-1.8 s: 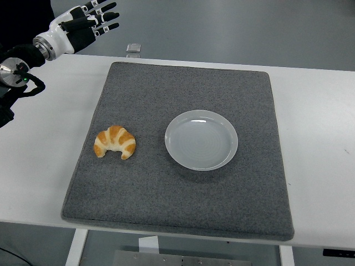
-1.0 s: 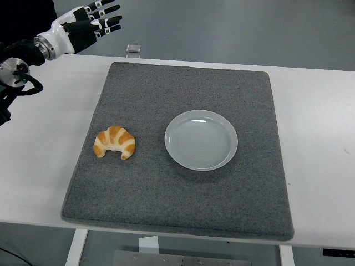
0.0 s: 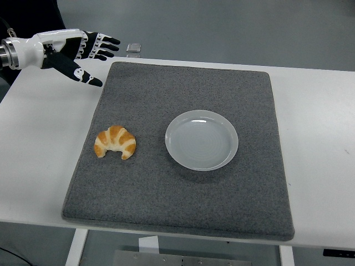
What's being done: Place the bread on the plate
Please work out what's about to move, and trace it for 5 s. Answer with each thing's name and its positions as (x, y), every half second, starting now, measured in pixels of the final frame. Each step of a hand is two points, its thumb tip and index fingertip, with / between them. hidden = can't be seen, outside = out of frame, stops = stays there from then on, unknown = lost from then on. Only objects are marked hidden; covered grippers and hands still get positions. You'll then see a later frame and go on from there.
croissant: (115, 141) (115, 141) (115, 141) (115, 141) (115, 141) (115, 141) (115, 141) (115, 136) (116, 106) (117, 61) (147, 49)
black and white robot hand: (102, 85)/(120, 42) (102, 109)/(123, 66) (101, 128)/(124, 85) (103, 140)/(126, 100) (110, 151)/(134, 112) (115, 156)/(138, 119) (116, 154)/(137, 122) (119, 146)/(133, 131) (119, 117)/(134, 101) (120, 74)/(138, 56) (149, 63)/(170, 44)

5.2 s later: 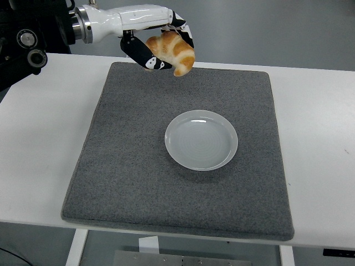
croissant: (170, 52) (194, 63) (202, 96) (199, 118) (198, 132) (197, 136) stops
black and white robot hand: (172, 66)/(194, 48) (194, 76)/(217, 60) (201, 107)/(222, 94) (198, 128)/(218, 117) (198, 140)/(216, 130) (197, 145)/(215, 134) (193, 151)/(227, 120) (200, 117)/(226, 71) (174, 64)/(184, 15) (146, 36)/(143, 1) (124, 24)/(114, 7)

